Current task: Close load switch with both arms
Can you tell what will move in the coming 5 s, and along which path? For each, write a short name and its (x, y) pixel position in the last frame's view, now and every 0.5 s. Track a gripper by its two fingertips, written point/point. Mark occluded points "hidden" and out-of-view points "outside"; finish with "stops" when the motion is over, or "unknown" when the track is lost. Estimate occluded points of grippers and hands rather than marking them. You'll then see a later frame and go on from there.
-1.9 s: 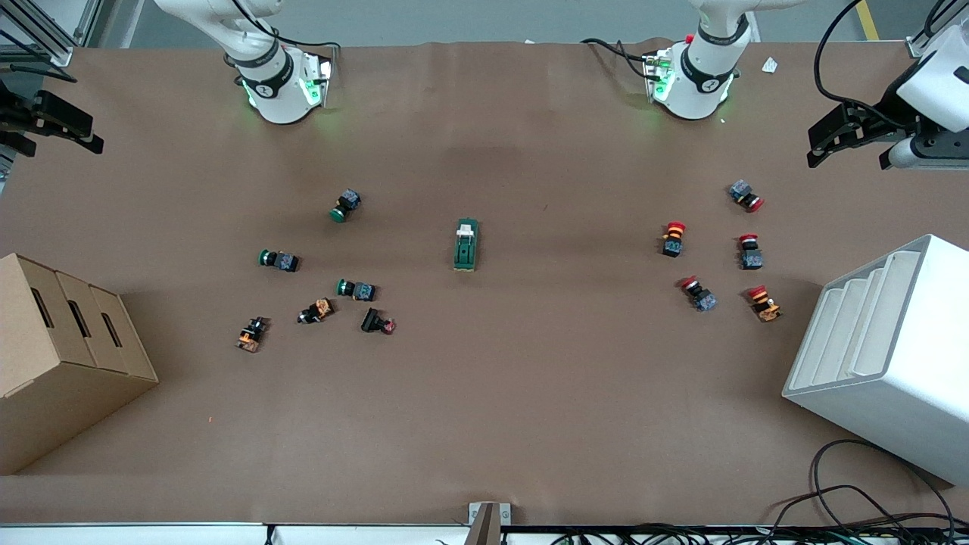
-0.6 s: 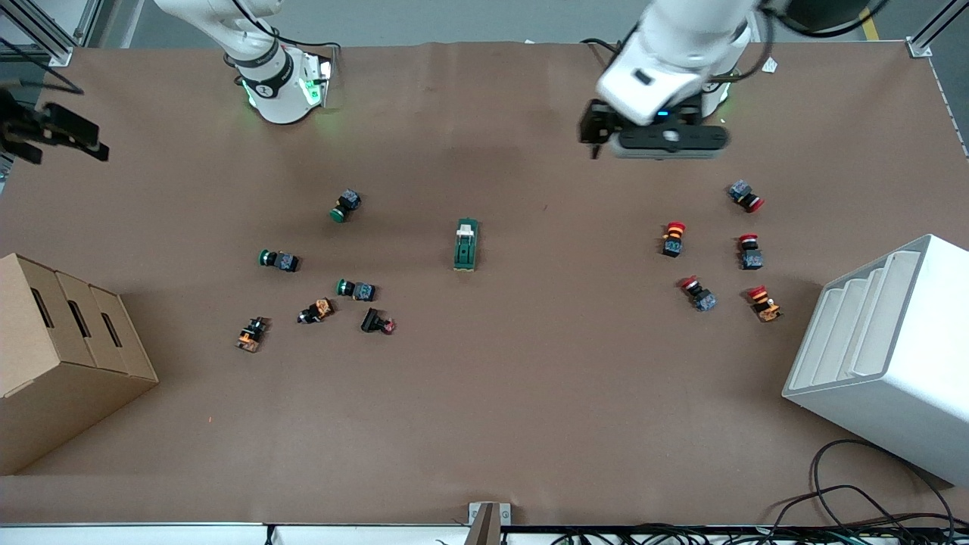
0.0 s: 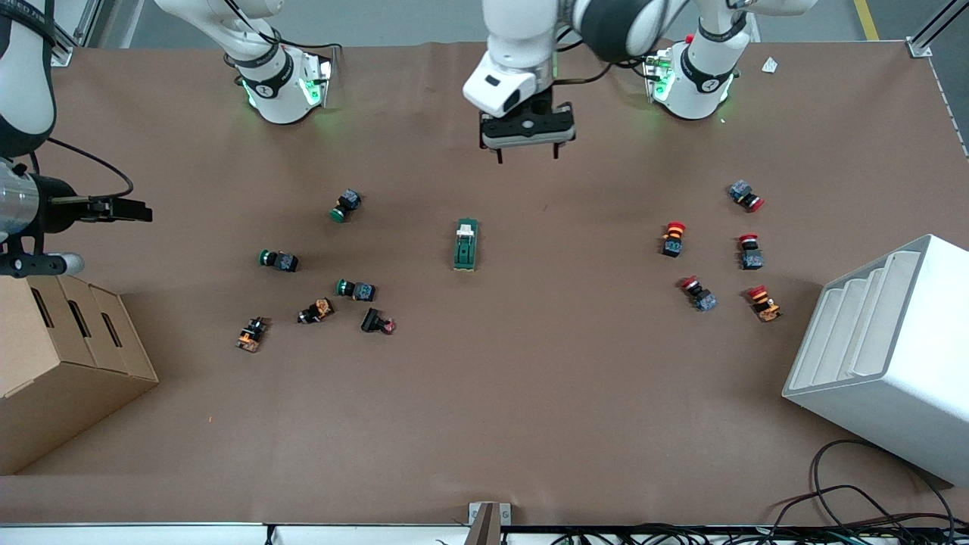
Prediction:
robot's left gripper: (501, 160)/(552, 155) (471, 170)/(514, 159) (454, 193)/(492, 182) (451, 208)/(487, 201) (452, 220)/(489, 218) (455, 230)/(491, 229) stops
robot's right gripper: (97, 216)/(149, 215) (93, 216)/(146, 215) (118, 214)/(170, 219) (241, 212)/(287, 233) (398, 237)/(432, 266) (442, 247)/(472, 273) (449, 237)/(478, 262) (455, 227)/(485, 251) (461, 221)/(490, 243) stops

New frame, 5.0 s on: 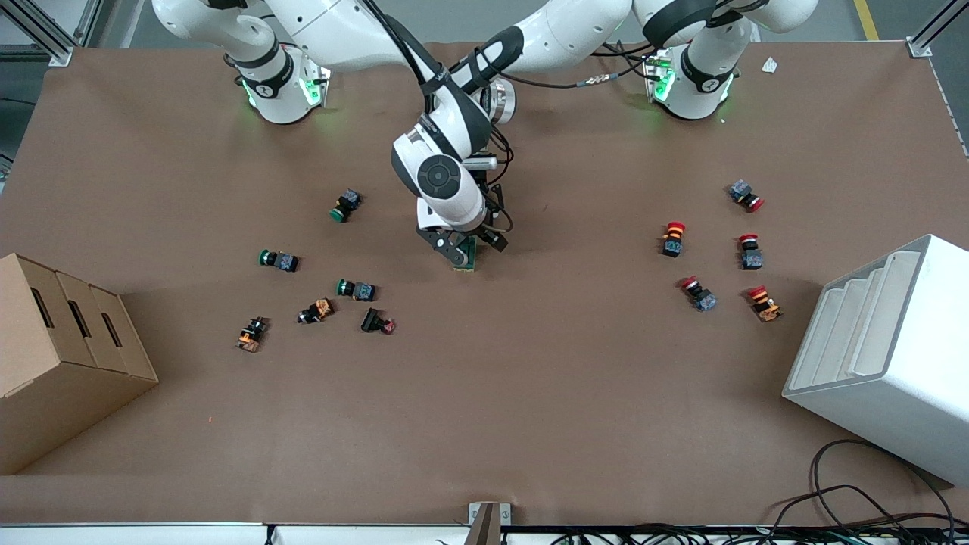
robot's right gripper: (469, 221)/(498, 243) (469, 222)/(497, 244) (469, 221)/(497, 244) (464, 235)/(493, 260) (463, 243)/(491, 267) (468, 249)/(496, 274) (468, 252)/(495, 276) (467, 254)/(494, 280) (466, 256)/(492, 282) (465, 257)/(490, 284) (415, 304)/(441, 335)

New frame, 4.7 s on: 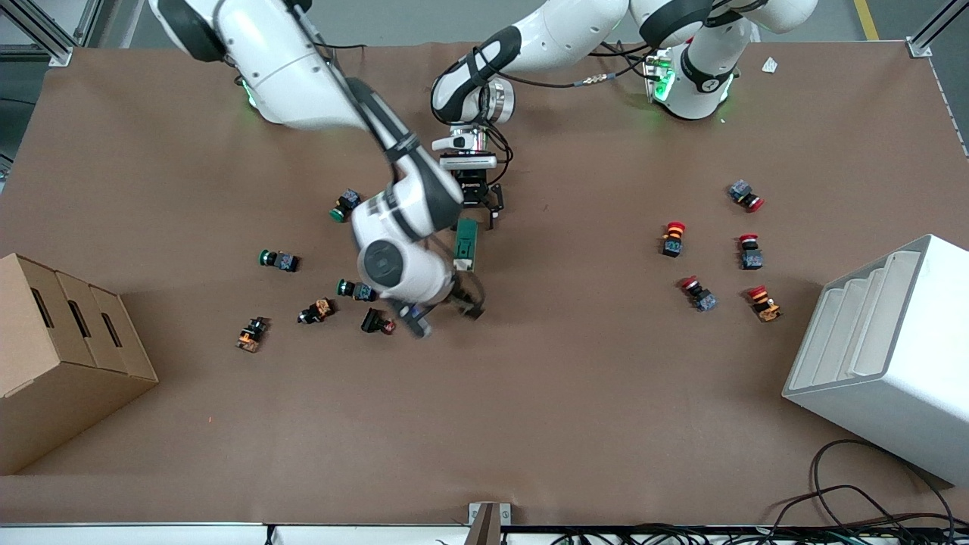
robot's left gripper: (454, 230)/(490, 229) (454, 230)/(490, 229) (450, 233)/(487, 232) (447, 243)/(484, 237) (439, 247)/(478, 238) (439, 262)/(482, 251) (474, 265)/(527, 260) (550, 257)/(610, 249) (658, 226)/(718, 211) (768, 195)/(835, 191) (808, 162)/(874, 166)
robot's right gripper: (452, 277)/(478, 305) (393, 308)/(423, 335) (248, 309)/(293, 319) (107, 270)/(161, 271) (47, 249)/(104, 252) (73, 223)/(131, 223) (43, 190)/(106, 190) (24, 172)/(89, 173) (19, 157)/(84, 158) stops

